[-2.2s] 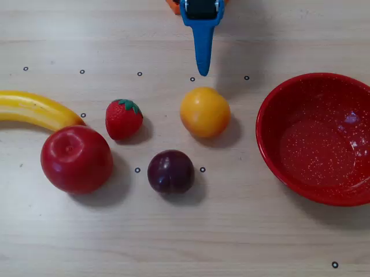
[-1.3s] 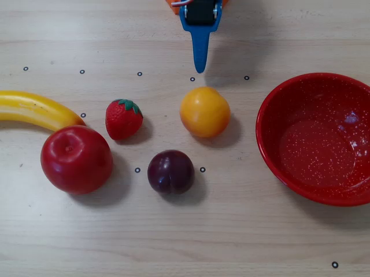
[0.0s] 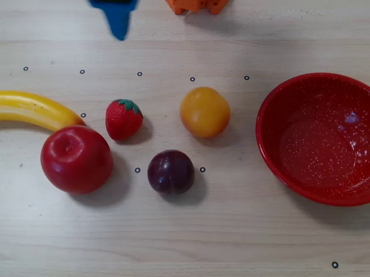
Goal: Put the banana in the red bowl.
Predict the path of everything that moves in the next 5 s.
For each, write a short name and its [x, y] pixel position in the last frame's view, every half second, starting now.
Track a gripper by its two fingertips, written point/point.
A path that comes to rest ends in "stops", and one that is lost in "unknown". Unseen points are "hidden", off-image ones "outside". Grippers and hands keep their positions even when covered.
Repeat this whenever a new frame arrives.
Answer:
yellow banana: [28, 109] [28, 109] [28, 109] [28, 109] [28, 109] [28, 109] [28, 109] [28, 109] [29, 103] [31, 95] [19, 83]
blue gripper: [123, 38]/[121, 39] [56, 56]/[51, 62] [22, 67]/[12, 89] [15, 78]/[0, 118] [18, 89]/[0, 136] [29, 94]/[5, 146] [26, 93]/[1, 144] [23, 88]/[3, 132] [23, 88]/[10, 122] [23, 85]/[15, 115] [10, 73]/[3, 103]

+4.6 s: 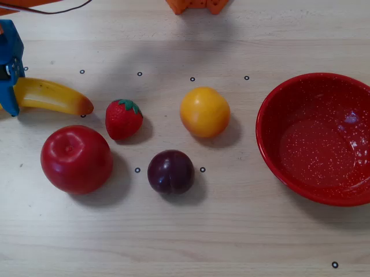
yellow banana: [31, 95] [16, 80] [20, 38] [142, 30] [265, 21] [315, 54] [336, 92] [337, 111] stops
blue gripper: [23, 85]/[15, 115] [7, 70]/[0, 100] [13, 33]/[3, 61] [133, 28]/[129, 54] [252, 23]/[256, 46] [292, 60]/[318, 79] [302, 92]/[349, 104] [298, 89]/[327, 93] [252, 62]/[254, 63] [204, 57]/[204, 59] [192, 73]/[192, 75]

